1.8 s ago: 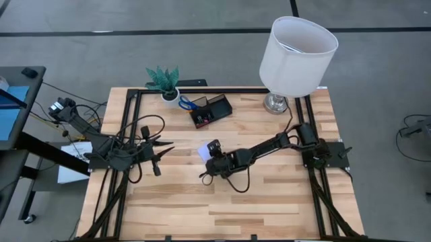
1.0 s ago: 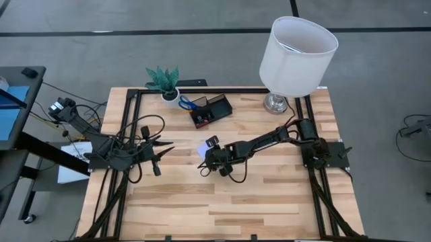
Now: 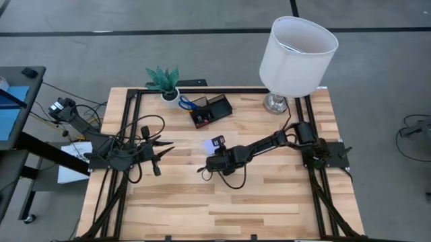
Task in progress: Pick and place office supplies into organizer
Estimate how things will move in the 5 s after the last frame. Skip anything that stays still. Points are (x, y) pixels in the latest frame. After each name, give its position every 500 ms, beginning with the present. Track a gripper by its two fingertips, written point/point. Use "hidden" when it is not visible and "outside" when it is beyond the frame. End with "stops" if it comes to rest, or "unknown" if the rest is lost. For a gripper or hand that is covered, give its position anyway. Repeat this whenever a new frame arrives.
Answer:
lavender sticky note pad: (212, 147) (218, 140) (224, 132) (225, 121) (223, 110) (218, 104) hidden hidden hidden hidden hidden
robot's right gripper: (217, 151)/(217, 151) (223, 143)/(223, 143) (228, 137)/(228, 137) (228, 128)/(228, 128) (224, 112)/(224, 112) (224, 104)/(224, 104) (224, 108)/(224, 108) (224, 109)/(224, 109) (222, 110)/(221, 107) (222, 111)/(222, 107) (233, 130)/(233, 126)

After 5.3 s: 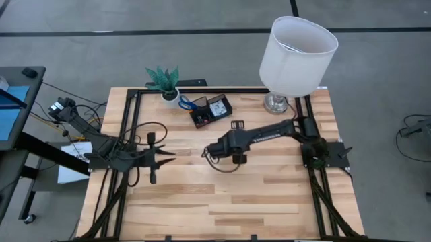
robot's left gripper: (176, 154)/(176, 158) (174, 150)/(175, 153) (171, 142)/(171, 146) stops
robot's right gripper: (240, 140)/(240, 136) (231, 151)/(231, 146) (250, 161)/(248, 156) (256, 164)/(254, 160) (258, 159)/(257, 154) (298, 172)/(293, 168) (267, 150)/(266, 145) (263, 148)/(262, 144) stops

